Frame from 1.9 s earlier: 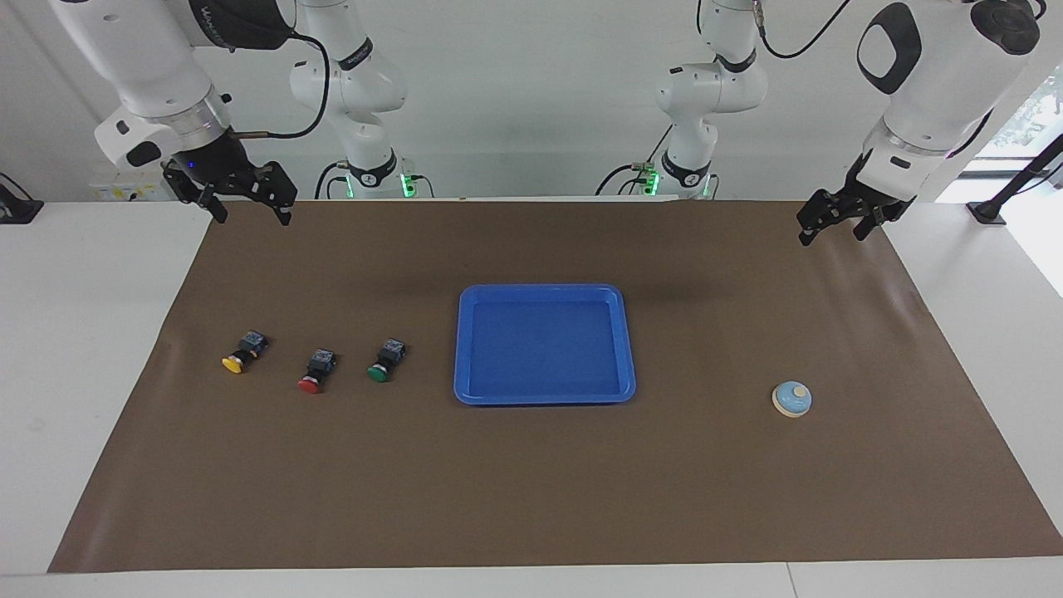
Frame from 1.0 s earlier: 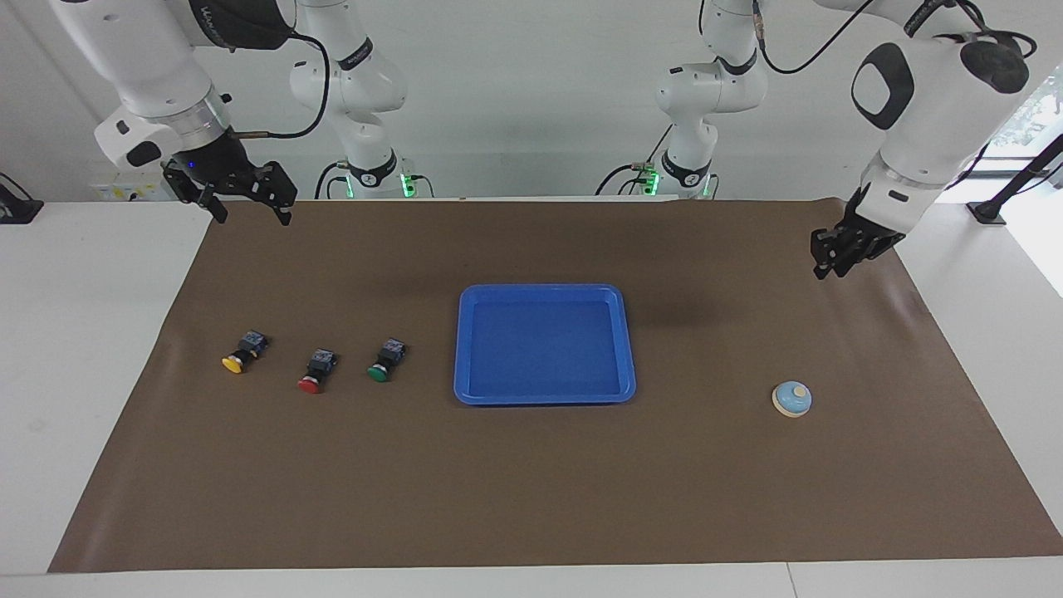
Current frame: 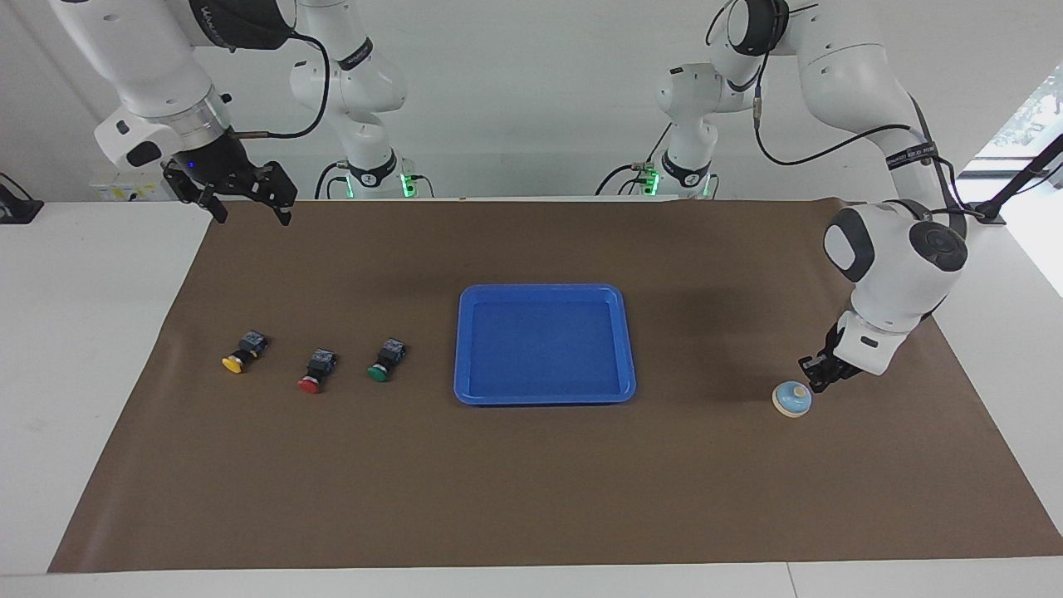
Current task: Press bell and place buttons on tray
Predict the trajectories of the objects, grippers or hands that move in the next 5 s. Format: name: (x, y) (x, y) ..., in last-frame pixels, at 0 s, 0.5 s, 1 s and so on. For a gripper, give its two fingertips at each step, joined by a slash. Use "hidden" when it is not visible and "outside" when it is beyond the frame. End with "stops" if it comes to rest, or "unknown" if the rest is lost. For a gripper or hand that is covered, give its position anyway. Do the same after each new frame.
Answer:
green push button: (385, 360) (385, 360) (385, 360) (385, 360) (385, 360) (385, 360) (385, 360) (385, 360) (386, 361) (398, 356) (444, 331)
robot's left gripper: (819, 388)/(820, 388) (812, 397)/(812, 397) (811, 397)/(812, 397) (821, 331)/(860, 324) (832, 243)/(883, 236) (816, 236)/(867, 230) stops
robot's right gripper: (225, 218)/(285, 220) (225, 218)/(285, 220) (225, 218)/(285, 220) (224, 218)/(283, 220) (222, 218)/(281, 221) (289, 270)/(344, 274) (360, 339)/(406, 346) (365, 346)/(408, 354) (372, 354)/(409, 362) (381, 359)/(401, 363) (416, 328)/(438, 332)

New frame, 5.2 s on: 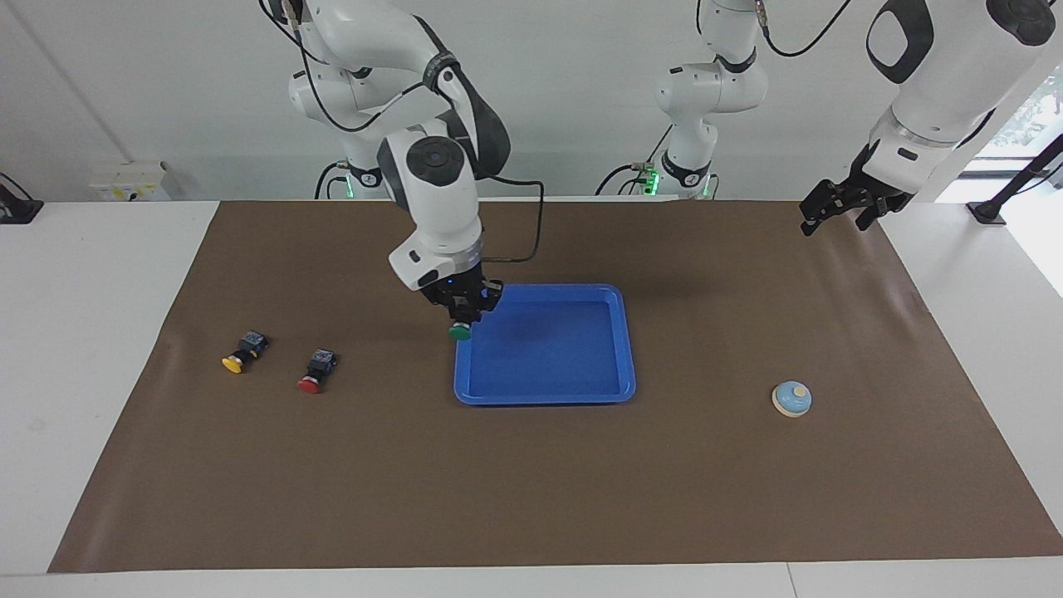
green push button: (463, 321) (495, 335) stops
red push button: (316, 372) (316, 372) (316, 372) (316, 372) (316, 372) (316, 372) (317, 372) (331, 368) (390, 342) (510, 327) (541, 342)
robot's right gripper: (458, 315)/(480, 317) (489, 333)/(509, 335) (488, 339)/(511, 342) (439, 320)/(483, 334) (310, 337)/(355, 353) (287, 360)/(329, 372) (303, 373)/(341, 382) (316, 373)/(334, 377) (375, 341)/(397, 345) (510, 326)/(530, 330) (531, 347)/(549, 351)

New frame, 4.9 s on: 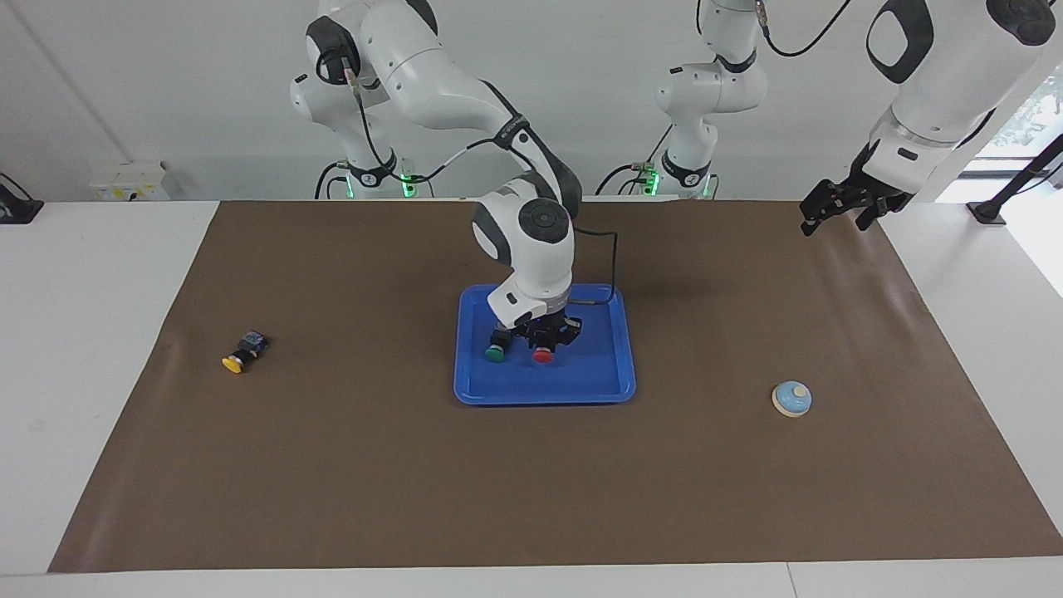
yellow push button: (244, 352) (244, 352) (244, 352) (244, 352) (244, 352) (248, 352) (252, 352) (264, 345) (405, 320) (546, 307) (581, 326)
robot's right gripper: (532, 346)/(551, 349) (527, 338)/(554, 345) (449, 307)/(495, 326) (289, 320)/(335, 341) (222, 343)/(259, 364) (232, 350)/(265, 370) (248, 356)/(265, 366) (261, 344)/(279, 352) (402, 317)/(424, 323) (542, 308)/(562, 312) (573, 327)/(592, 329)

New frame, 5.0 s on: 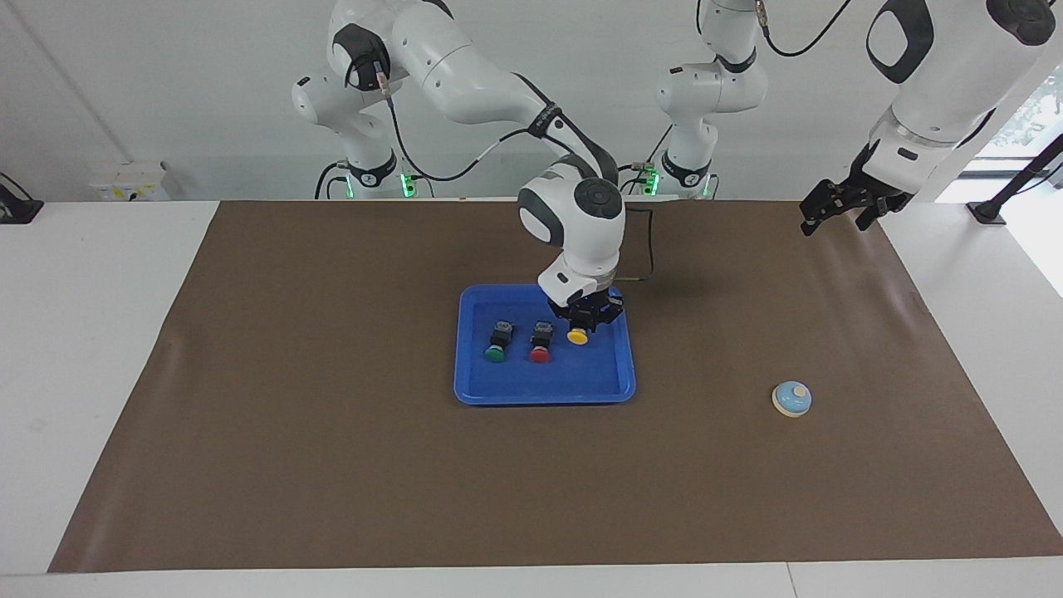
robot's left gripper: (809, 231)/(860, 225) (809, 231)/(860, 225) (809, 231)/(860, 225) (809, 231)/(860, 225) (808, 240)/(849, 236) (822, 329)/(822, 329) (821, 385)/(822, 385) (808, 397)/(809, 397) (807, 398)/(807, 398) (838, 324)/(840, 323) (825, 234)/(859, 228)
robot's right gripper: (573, 327)/(592, 329) (571, 326)/(594, 328) (551, 315)/(596, 322) (419, 310)/(471, 323) (266, 275)/(326, 280) (208, 208)/(270, 212) stops

